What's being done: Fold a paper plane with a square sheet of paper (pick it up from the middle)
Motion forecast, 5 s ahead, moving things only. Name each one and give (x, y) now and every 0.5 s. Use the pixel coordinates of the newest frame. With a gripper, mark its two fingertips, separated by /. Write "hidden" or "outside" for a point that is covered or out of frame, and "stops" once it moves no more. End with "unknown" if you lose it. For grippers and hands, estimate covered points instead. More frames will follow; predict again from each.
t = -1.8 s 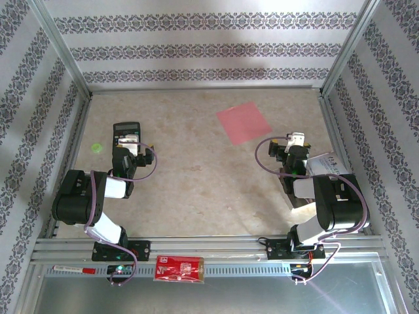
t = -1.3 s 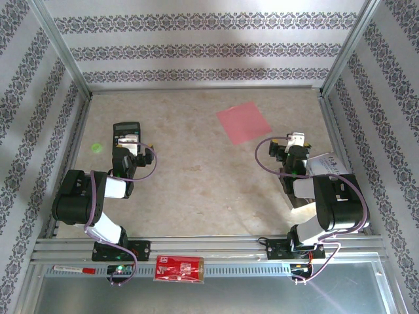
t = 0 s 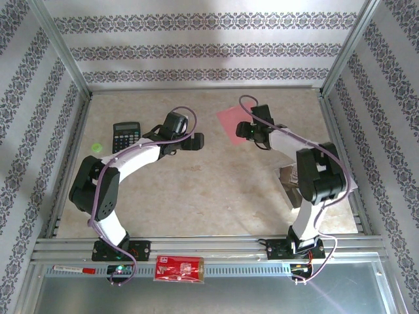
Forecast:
pink square paper sheet: (244, 123) (244, 123) (213, 144) (203, 158) stops
robot's left gripper: (178, 139)/(200, 140) (174, 146)/(196, 147) (156, 153)/(177, 150) (168, 153)/(189, 153) (192, 149)/(210, 159) (195, 153)/(211, 166) (195, 150)/(210, 162) (194, 153)/(209, 165) stops
robot's right gripper: (241, 130)/(252, 133) (235, 130)/(243, 133) (211, 156)/(217, 156) (217, 146)/(227, 149) (251, 147)/(270, 153) (253, 152)/(273, 159) (253, 153)/(272, 159) stops

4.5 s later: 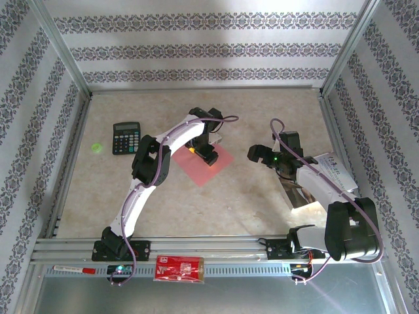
pink square paper sheet: (203, 158) (202, 160) (209, 163) (222, 167) (220, 176) (218, 179) (217, 179) (216, 178) (214, 176) stops
robot's left gripper: (194, 154)/(207, 165) (195, 155)/(206, 164) (207, 164)/(212, 165) (221, 165)/(223, 163) (215, 175)/(219, 174) (210, 179)/(216, 178) (209, 179)/(216, 178) (209, 179)/(217, 178) (207, 178)/(215, 177) stops
robot's right gripper: (251, 153)/(270, 160) (251, 153)/(269, 161) (249, 155)/(267, 161) (248, 153)/(265, 157) (229, 168)/(240, 171) (227, 170)/(234, 174) (228, 171)/(233, 173) (217, 161)/(220, 162) (217, 162)/(220, 163) (223, 155)/(226, 157) (224, 158)/(227, 159)

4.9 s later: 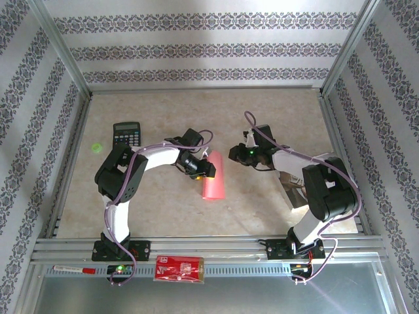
robot's right gripper: (229, 156)/(232, 158) (216, 165)/(218, 166) (217, 166)/(218, 167) (217, 166)/(218, 167) (217, 167)/(218, 167) (222, 154)/(225, 156) (232, 156)/(235, 157) stops

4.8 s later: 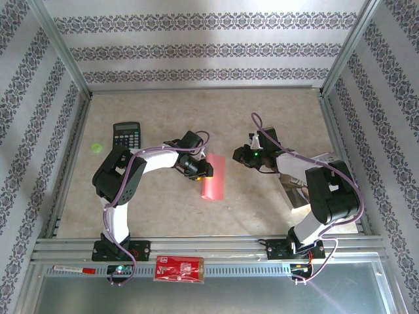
robot's left gripper: (205, 178)/(211, 177) (205, 179)/(211, 177) (205, 179)/(211, 177) (206, 179)/(211, 177) (206, 179)/(211, 177) (205, 178)/(214, 176) (198, 168)/(207, 166) (207, 172)/(210, 171) (205, 174)/(210, 172) (204, 165)/(208, 163) (202, 163)/(207, 161)
robot's right gripper: (233, 157)/(236, 159) (233, 157)/(236, 159) (227, 163)/(228, 164) (219, 175)/(219, 175) stops

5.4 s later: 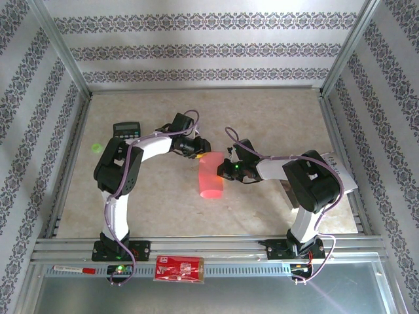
robot's left gripper: (205, 154)/(210, 152) (200, 155)/(205, 152) (205, 169)/(210, 167) (202, 179)/(206, 176) (202, 187)/(207, 184) (204, 190)/(209, 188) (201, 194)/(207, 191) (200, 195)/(205, 193) (199, 191)/(204, 189) (204, 176)/(207, 175) (202, 180)/(204, 179)

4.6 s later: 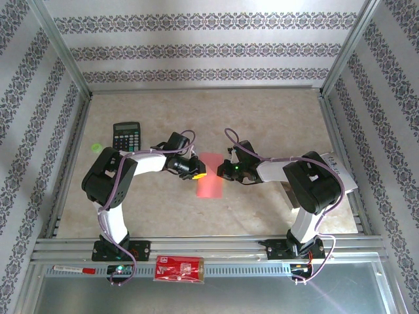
robot's left gripper: (204, 175)/(206, 174) (200, 183)/(203, 181) (200, 184)/(202, 183) (200, 185)/(201, 185) (199, 186)/(199, 186) stops
robot's right gripper: (218, 174)/(218, 174) (218, 174)/(218, 174) (218, 174)/(218, 174) (218, 174)/(218, 174) (216, 177)/(217, 178) (201, 174)/(201, 175) (200, 175)/(200, 175) (203, 169)/(203, 169) (205, 165)/(205, 165) (208, 159)/(208, 159) (211, 154)/(211, 154)

